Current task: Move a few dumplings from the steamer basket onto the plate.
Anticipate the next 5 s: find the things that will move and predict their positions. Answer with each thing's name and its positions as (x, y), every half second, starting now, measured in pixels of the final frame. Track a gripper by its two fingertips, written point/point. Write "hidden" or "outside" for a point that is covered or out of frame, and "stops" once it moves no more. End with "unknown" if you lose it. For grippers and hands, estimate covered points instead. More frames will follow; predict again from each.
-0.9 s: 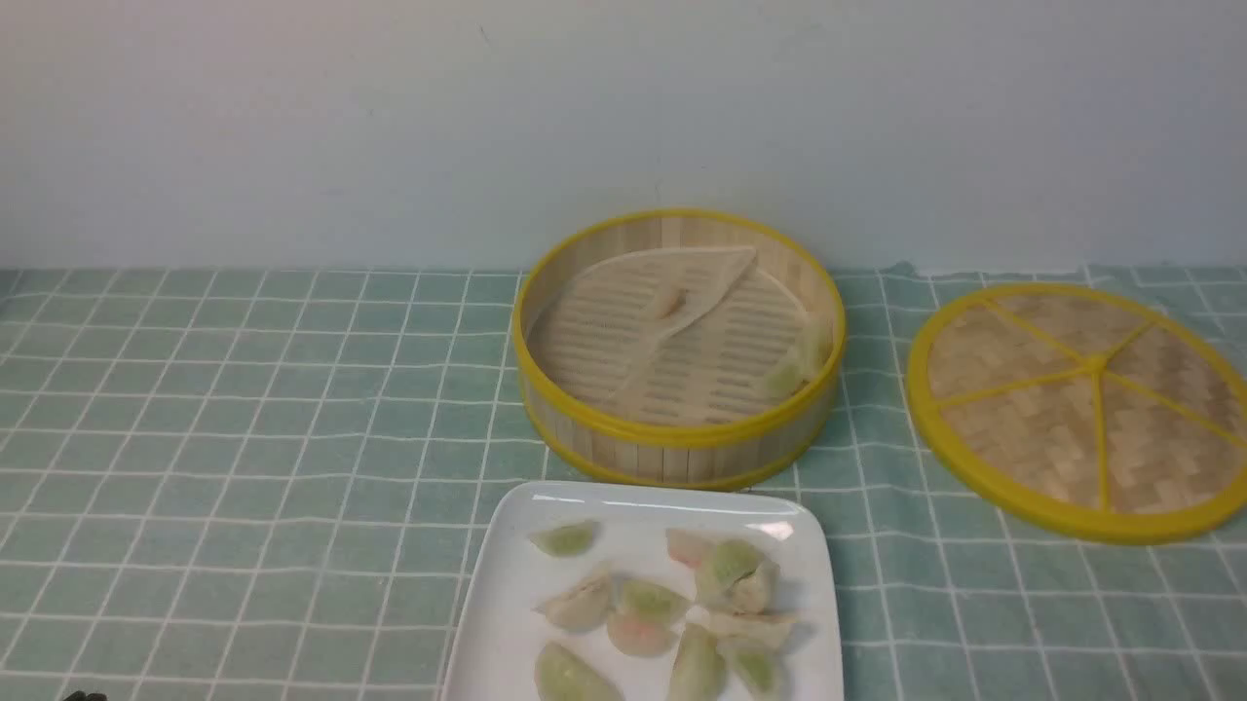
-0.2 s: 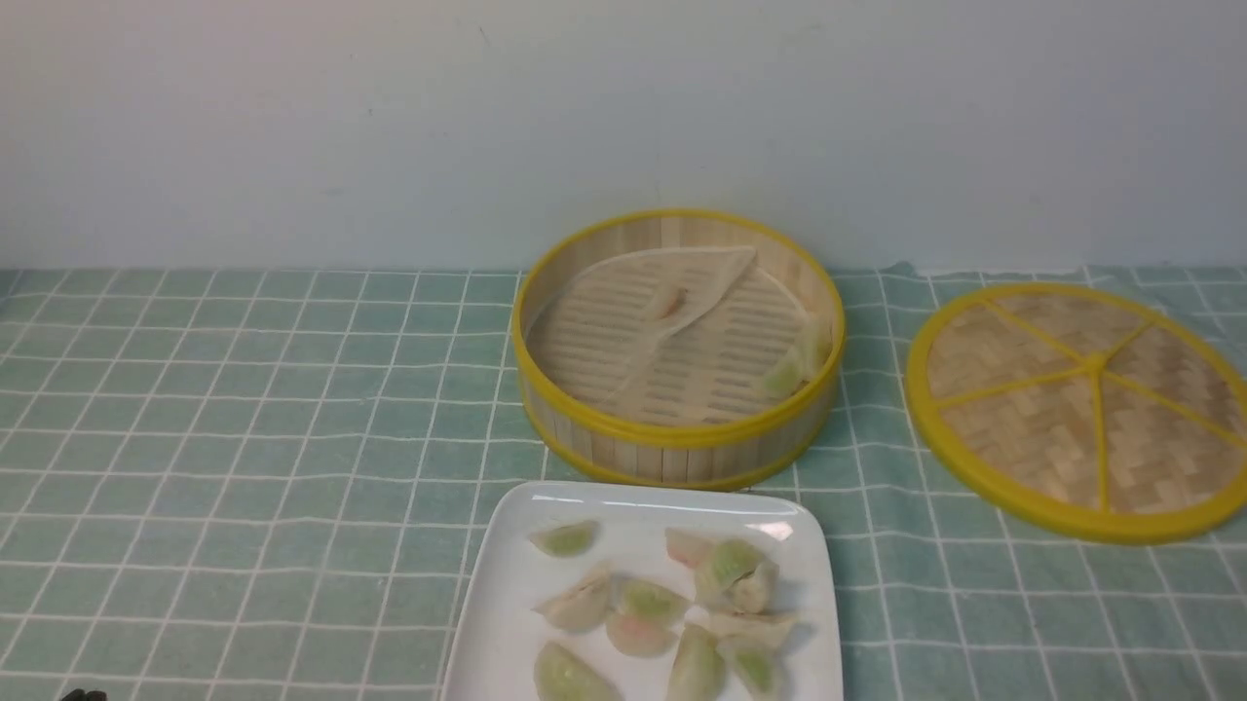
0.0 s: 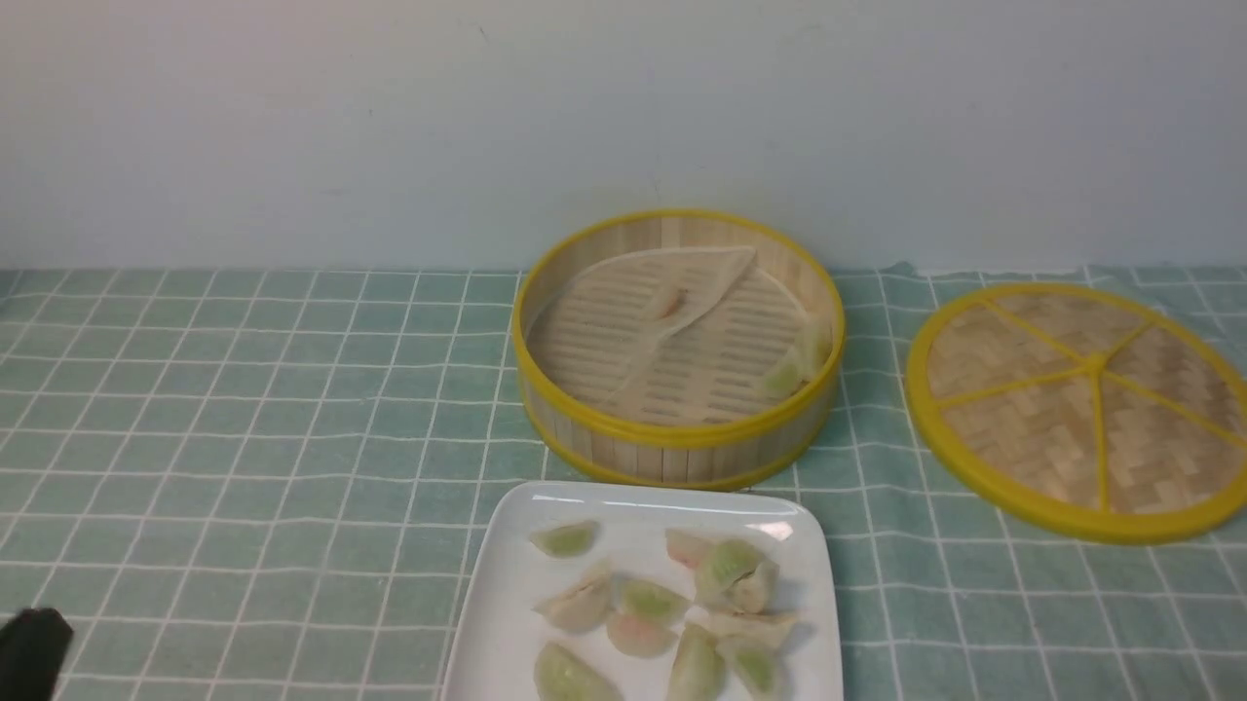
robot's left gripper: (65, 634)/(65, 634) outside (308, 373)/(308, 373) (568, 292)/(568, 292) (632, 278)/(635, 280) (650, 285)/(681, 311) (659, 299)/(674, 310) (640, 139)/(661, 150) (503, 325)/(530, 335) (540, 634)/(564, 652) outside

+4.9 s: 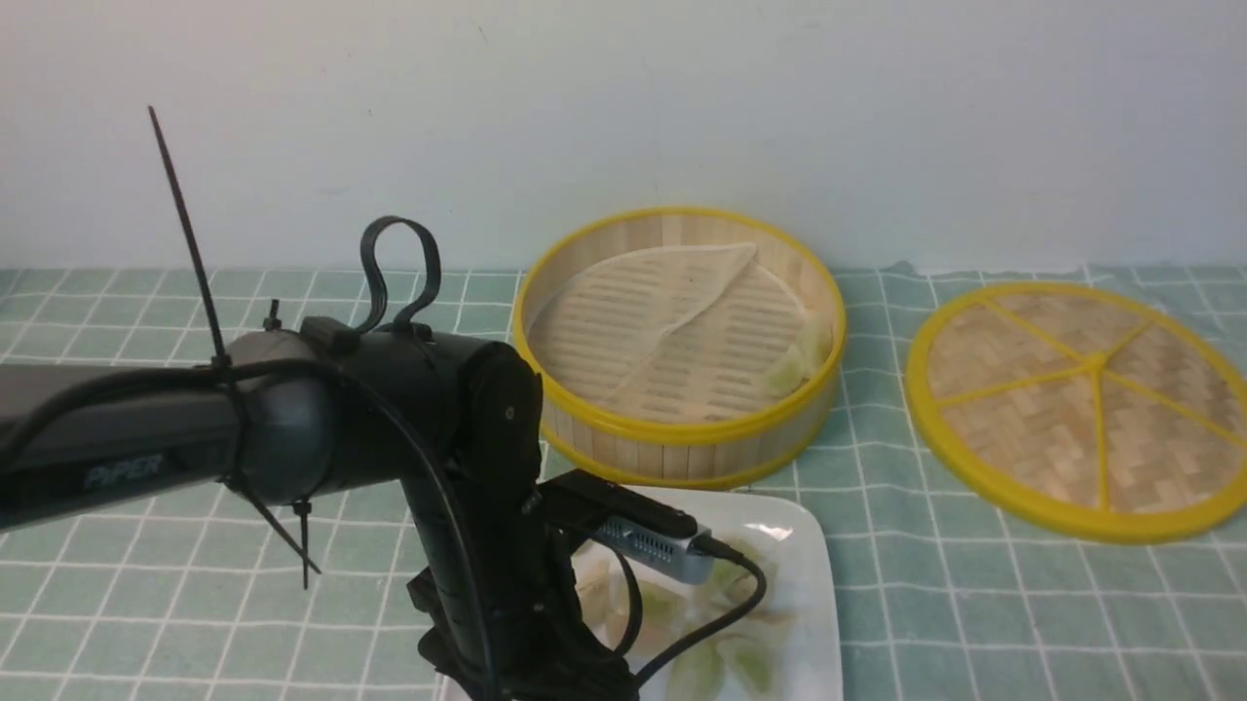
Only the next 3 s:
robot's left gripper: outside (552, 451)/(553, 452) (345, 353)/(345, 353) (70, 391)/(70, 391) (89, 696)/(89, 696) outside outside

